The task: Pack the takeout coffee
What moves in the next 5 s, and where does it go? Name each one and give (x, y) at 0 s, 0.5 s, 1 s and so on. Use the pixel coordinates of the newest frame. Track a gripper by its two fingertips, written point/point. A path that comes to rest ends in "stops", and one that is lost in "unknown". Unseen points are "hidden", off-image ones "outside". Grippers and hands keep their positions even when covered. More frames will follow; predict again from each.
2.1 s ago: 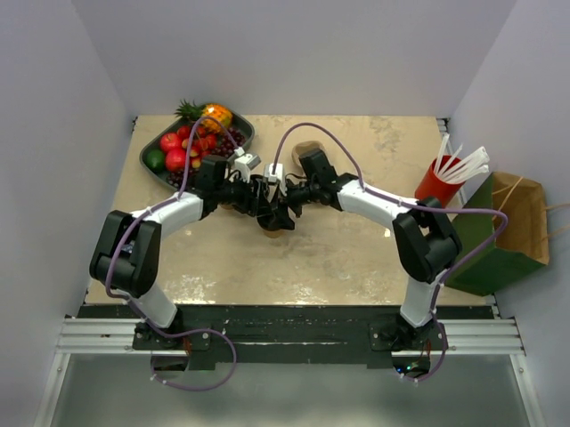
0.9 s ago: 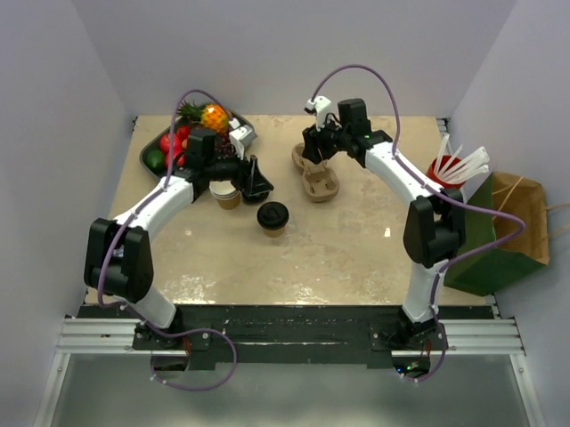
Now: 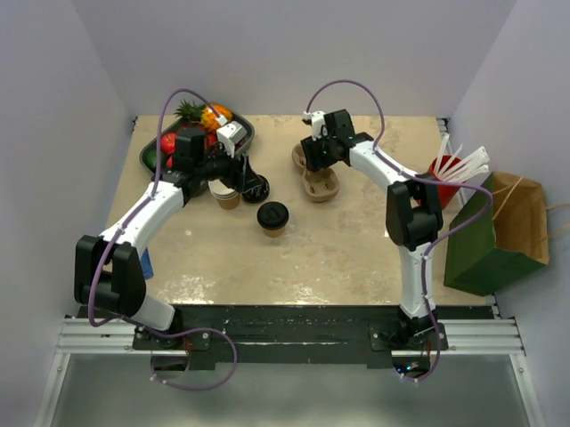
brown pulp cup carrier: (314, 172) (314, 172) (314, 172) (314, 172) (314, 172) (314, 168) (303, 167) (262, 206) (234, 236) (229, 250) (226, 254)
robot's left gripper: (250, 172)/(263, 181) (248, 172)/(260, 181) (248, 174)/(260, 183) (248, 174)/(260, 182) (247, 175)/(260, 184) (247, 176)/(260, 184) (245, 166)/(258, 175) (188, 127)/(206, 135) (159, 106)/(182, 114) (153, 105)/(178, 115) (173, 104)/(194, 117)
robot's right gripper: (307, 168)/(320, 161) (306, 168)/(317, 162) (307, 167)/(318, 162) (306, 168)/(317, 163) (308, 170)/(319, 165) (310, 169)/(318, 166) (306, 154)/(313, 150) (274, 166)/(276, 155) (231, 247)/(231, 237) (225, 251)/(226, 240) (232, 233)/(236, 212)

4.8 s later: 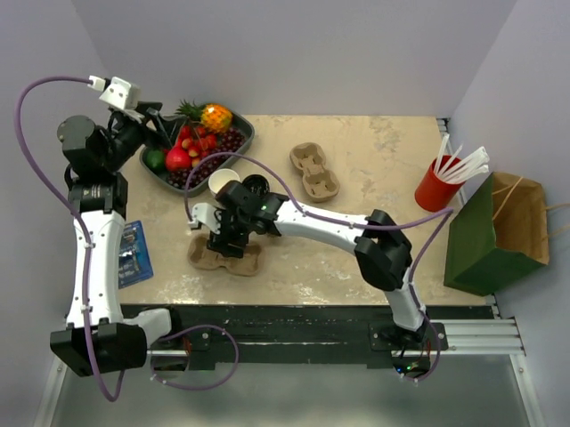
robot's left gripper: (161, 104)/(184, 115) (224, 120)/(239, 135) (249, 132)/(260, 149) (254, 132)/(264, 149) (256, 134)/(265, 150) (259, 138)/(269, 153) (260, 141)/(269, 156) (265, 144)/(273, 159) (266, 147)/(274, 162) stops
robot's right gripper: (225, 254)/(226, 233) (356, 129)/(372, 119) (501, 163)/(519, 163) (568, 211)/outside (535, 231)/(557, 235) (534, 236)/(556, 240) (531, 233)/(551, 237) (524, 229)/(547, 233) (538, 222)/outside (527, 228)/(566, 240) (525, 231)/(548, 237)

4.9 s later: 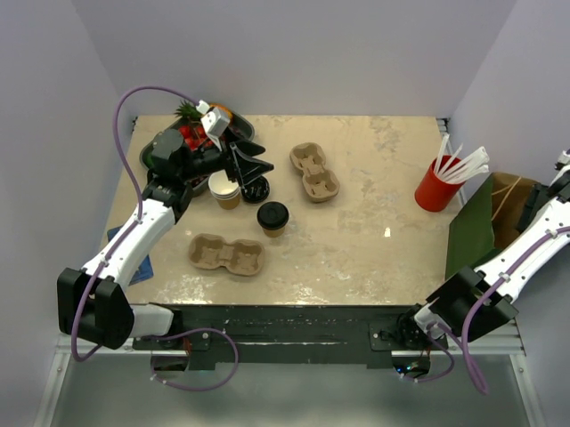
brown pulp cup carrier: (226, 254) (226, 254) (226, 254) (226, 254) (226, 254) (226, 254) (226, 254) (226, 251) (225, 249) (241, 226) (288, 186)
green paper bag: (494, 233) (487, 226) (458, 192) (424, 176) (389, 164) (377, 159) (373, 154) (376, 157) (378, 160) (382, 170) (379, 190)
robot's left gripper: (265, 150)/(273, 165) (264, 153)/(272, 169) (232, 192)/(234, 217) (222, 245)/(221, 266) (222, 248)/(221, 263) (227, 247)/(225, 257) (227, 248)/(224, 259) (227, 248)/(224, 261) (227, 251)/(226, 261) (233, 234)/(232, 244) (284, 175)/(286, 189)
robot's right gripper: (525, 232)/(549, 239) (526, 230)/(527, 230) (496, 200)/(497, 200) (485, 182)/(486, 181) (430, 150)/(430, 150) (401, 143)/(401, 142) (404, 141)/(405, 141) (405, 143)/(405, 143) (405, 143)/(405, 143) (416, 156)/(416, 155) (402, 174)/(402, 173)

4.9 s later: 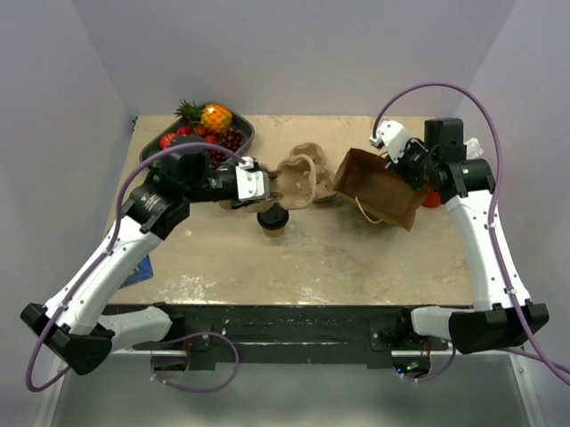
brown pulp cup carrier: (281, 185) (342, 192) (372, 210) (377, 217) (377, 224) (377, 226) (384, 229) (387, 228) (383, 225) (377, 222) (375, 223)
green paper bag: (379, 189) (379, 199) (376, 210) (376, 216) (377, 222) (377, 225) (379, 225) (380, 225) (377, 223) (375, 221) (373, 221)
robot's left gripper: (277, 178)/(278, 192) (343, 180)/(343, 196) (368, 200)/(366, 215) (377, 208)/(374, 222) (376, 216)/(371, 228) (375, 218)/(370, 230) (382, 221)/(378, 232) (382, 218)/(377, 229) (376, 217)/(372, 228) (369, 214)/(365, 225) (363, 217)/(359, 227)
robot's right gripper: (402, 171)/(403, 171) (395, 183)/(395, 183) (392, 194)/(392, 193) (394, 200)/(394, 200) (394, 205)/(395, 204) (393, 206)/(394, 206) (393, 207)/(393, 206) (394, 205)/(394, 205) stops

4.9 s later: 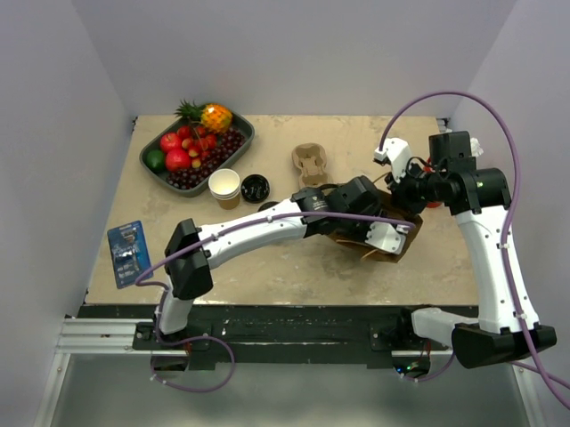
brown pulp cup carrier: (375, 223) (371, 224) (368, 226) (367, 226) (366, 225) (364, 224) (362, 222) stops
green paper bag: (373, 221) (370, 222) (368, 229) (366, 228) (365, 228) (362, 226) (361, 224) (361, 222) stops
robot's left gripper: (364, 216)/(360, 227) (361, 218)/(357, 229) (363, 219)/(359, 229) (360, 221)/(356, 231) (362, 212)/(358, 222) (356, 213)/(352, 222) (361, 207)/(358, 217) (359, 207)/(356, 217) (356, 207)/(354, 217) (354, 210)/(350, 219) (359, 213)/(354, 222)
robot's right gripper: (393, 202)/(394, 201) (393, 203)/(394, 202) (388, 209)/(388, 208) (383, 205)/(384, 204) (382, 208)/(383, 208) (378, 205)/(379, 204) (376, 205)/(376, 204) stops

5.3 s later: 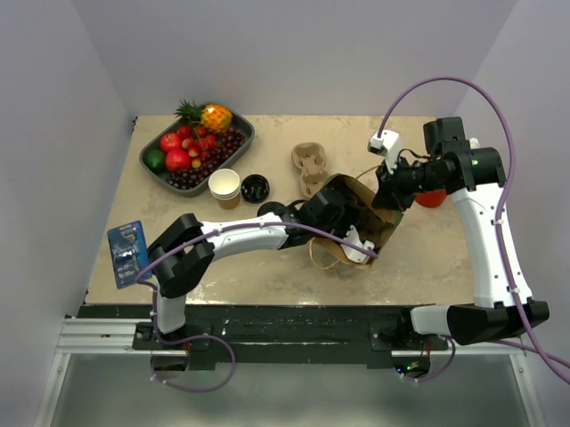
brown pulp cup carrier: (361, 218) (365, 214) (368, 210) (366, 204) (362, 202) (361, 202) (362, 202) (361, 203) (357, 202) (353, 207) (349, 215)
green paper bag: (358, 220) (362, 217) (366, 214) (364, 208) (360, 205) (359, 206) (361, 207) (356, 199) (356, 200) (354, 202) (350, 204)
robot's left gripper: (357, 212)/(352, 220) (359, 211)/(355, 219) (368, 198)/(364, 207) (366, 195)/(363, 204) (360, 189)/(358, 200) (357, 202)/(353, 220) (365, 196)/(363, 214) (357, 171)/(357, 192) (328, 189)/(323, 213) (330, 213)/(322, 232) (327, 170)/(323, 198)
robot's right gripper: (373, 203)/(373, 203) (371, 202)/(372, 202) (370, 203)/(370, 203) (367, 198)/(368, 197) (368, 194)/(369, 194) (375, 195)/(375, 195) (374, 195)/(374, 195) (377, 191)/(377, 191) (376, 180)/(376, 180) stops

